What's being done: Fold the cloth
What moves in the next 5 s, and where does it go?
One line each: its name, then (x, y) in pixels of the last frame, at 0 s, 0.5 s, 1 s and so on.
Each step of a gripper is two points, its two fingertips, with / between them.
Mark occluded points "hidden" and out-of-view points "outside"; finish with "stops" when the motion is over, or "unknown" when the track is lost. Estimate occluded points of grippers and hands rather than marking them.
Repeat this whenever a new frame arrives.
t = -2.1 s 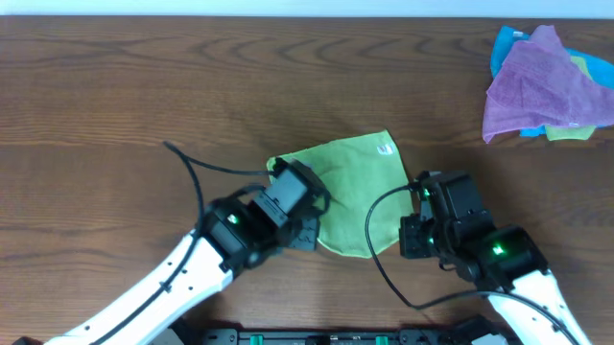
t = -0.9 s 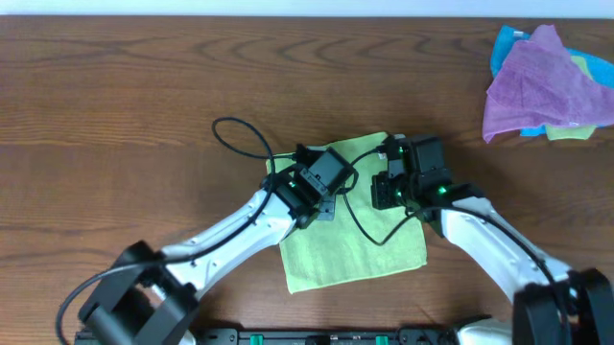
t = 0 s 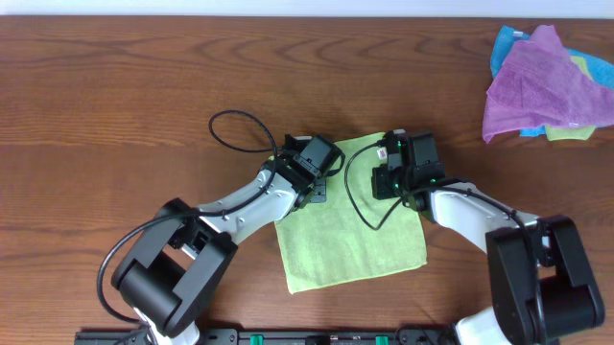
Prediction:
green cloth: (346, 213) (345, 207) (335, 195) (324, 183) (314, 172) (316, 165) stops
robot's left gripper: (298, 187)/(312, 186) (304, 175)/(308, 175) (287, 148)/(291, 148) (287, 149)/(291, 148) (273, 137)/(276, 136) (280, 128)/(283, 127) (278, 124)/(286, 122) (265, 125)/(301, 119) (234, 180)/(278, 175) (245, 215)/(286, 212) (251, 214)/(290, 209)
robot's right gripper: (376, 176)/(376, 176) (383, 164)/(383, 164) (384, 153)/(384, 153) (362, 145)/(362, 145) (367, 141)/(367, 141) (373, 135)/(373, 135) (385, 127)/(385, 127) (370, 130)/(405, 131) (358, 180)/(400, 181) (360, 207)/(399, 211) (373, 200)/(410, 206)

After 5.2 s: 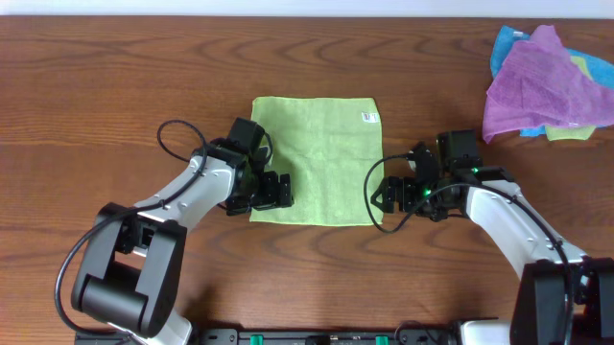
green cloth: (316, 161) (316, 161) (316, 161) (316, 160) (317, 158) (318, 157) (319, 147) (318, 137) (317, 131) (316, 126) (317, 125)
robot's left gripper: (257, 208)/(295, 203) (254, 214)/(294, 209) (253, 218)/(290, 212) (266, 222)/(271, 221) (271, 222)/(272, 221) (273, 219)/(274, 218) (273, 188)/(274, 187) (278, 153)/(279, 153) (276, 133)/(277, 133) (268, 116)/(268, 115) (272, 110)/(274, 109)
robot's right gripper: (372, 200)/(409, 206) (368, 209)/(400, 215) (356, 217)/(376, 220) (373, 217)/(376, 218) (375, 217)/(375, 217) (374, 204)/(374, 204) (374, 182)/(374, 182) (379, 154)/(379, 154) (381, 134)/(381, 134) (373, 122)/(373, 122) (375, 119)/(375, 119)

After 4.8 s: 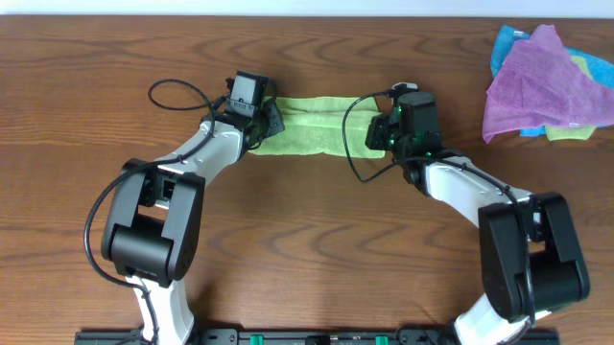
robot's left gripper: (271, 119)/(272, 119) (272, 109)/(274, 108) (267, 103)/(269, 102) (249, 107)/(285, 95) (254, 113)/(289, 96) (247, 109)/(281, 90) (247, 113)/(281, 94) (252, 118)/(286, 99) (261, 136)/(296, 122) (274, 104)/(308, 92) (277, 116)/(311, 105)
robot's right gripper: (374, 120)/(374, 120) (375, 116)/(375, 116) (371, 106)/(371, 106) (352, 103)/(390, 106) (347, 104)/(379, 120) (348, 89)/(364, 122) (361, 86)/(362, 88) (340, 75)/(363, 97) (346, 114)/(379, 125) (351, 140)/(388, 142) (356, 140)/(394, 137)

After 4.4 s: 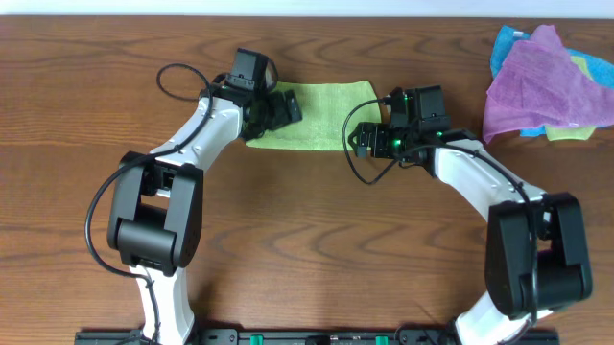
green cloth: (315, 116) (315, 116) (315, 116) (313, 117) (314, 117) (316, 118) (309, 120) (302, 118) (297, 116) (292, 115) (287, 117)
robot's left gripper: (268, 123)/(303, 109) (277, 114)/(311, 103) (277, 117)/(311, 105) (278, 119)/(311, 106) (277, 119)/(311, 107) (279, 116)/(312, 104) (276, 105)/(308, 92) (229, 96)/(261, 79) (227, 99)/(259, 83) (191, 101)/(224, 83) (190, 101)/(225, 84)
robot's right gripper: (350, 139)/(386, 143) (357, 136)/(395, 134) (352, 135)/(388, 132) (353, 127)/(371, 127) (363, 130)/(363, 130) (371, 125)/(371, 125) (351, 128)/(351, 128) (339, 113)/(339, 113) (327, 106)/(327, 106) (307, 105)/(307, 105) (286, 120)/(286, 120)

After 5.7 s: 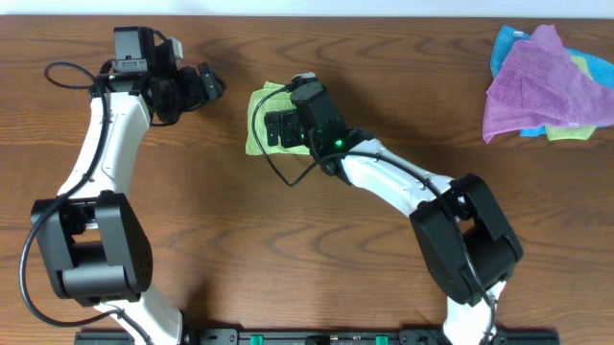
green cloth: (282, 119) (282, 119) (286, 119) (304, 119) (302, 118) (302, 118) (307, 118) (312, 117) (317, 117) stops
robot's left gripper: (192, 103)/(226, 86) (218, 112)/(252, 97) (220, 112)/(254, 97) (220, 112)/(254, 96) (220, 108)/(254, 93) (221, 106)/(254, 92) (221, 106)/(254, 92) (221, 106)/(254, 92) (221, 106)/(254, 92) (260, 145)/(297, 134) (298, 171)/(337, 158)
robot's right gripper: (265, 119)/(306, 113) (291, 123)/(332, 124) (308, 131)/(308, 131) (322, 125)/(349, 128) (303, 115)/(342, 119) (291, 112)/(326, 114) (309, 113)/(316, 113) (330, 117)/(330, 117) (328, 112)/(355, 115) (398, 73)/(447, 89) (496, 166)/(563, 175)

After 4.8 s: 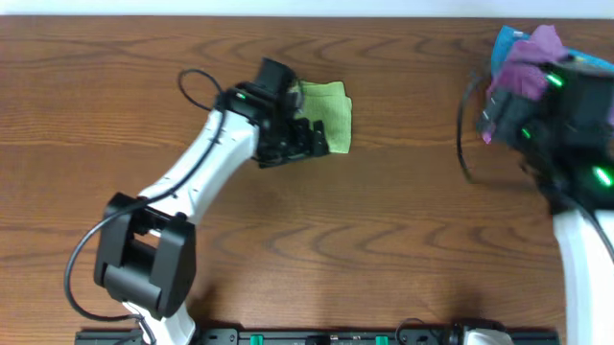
green cloth: (318, 117) (318, 117) (318, 117) (318, 117) (319, 113) (320, 105) (284, 90) (235, 78) (220, 78) (234, 85) (236, 90)
robot's left gripper: (291, 158)/(331, 151) (305, 169)/(341, 149) (302, 163)/(331, 135) (318, 160)/(336, 125) (321, 146)/(331, 110) (327, 130)/(327, 129) (285, 82)/(285, 82) (245, 77)/(246, 76) (209, 60)/(209, 60) (237, 102)/(241, 92) (243, 125)/(250, 112)
robot's right gripper: (488, 105)/(545, 125) (475, 234)/(544, 232) (438, 271)/(495, 260) (439, 280)/(497, 266) (446, 274)/(506, 262) (453, 269)/(515, 259) (455, 261)/(518, 251) (458, 248)/(522, 238) (459, 246)/(523, 237) (457, 241)/(521, 232) (460, 238)/(525, 229)

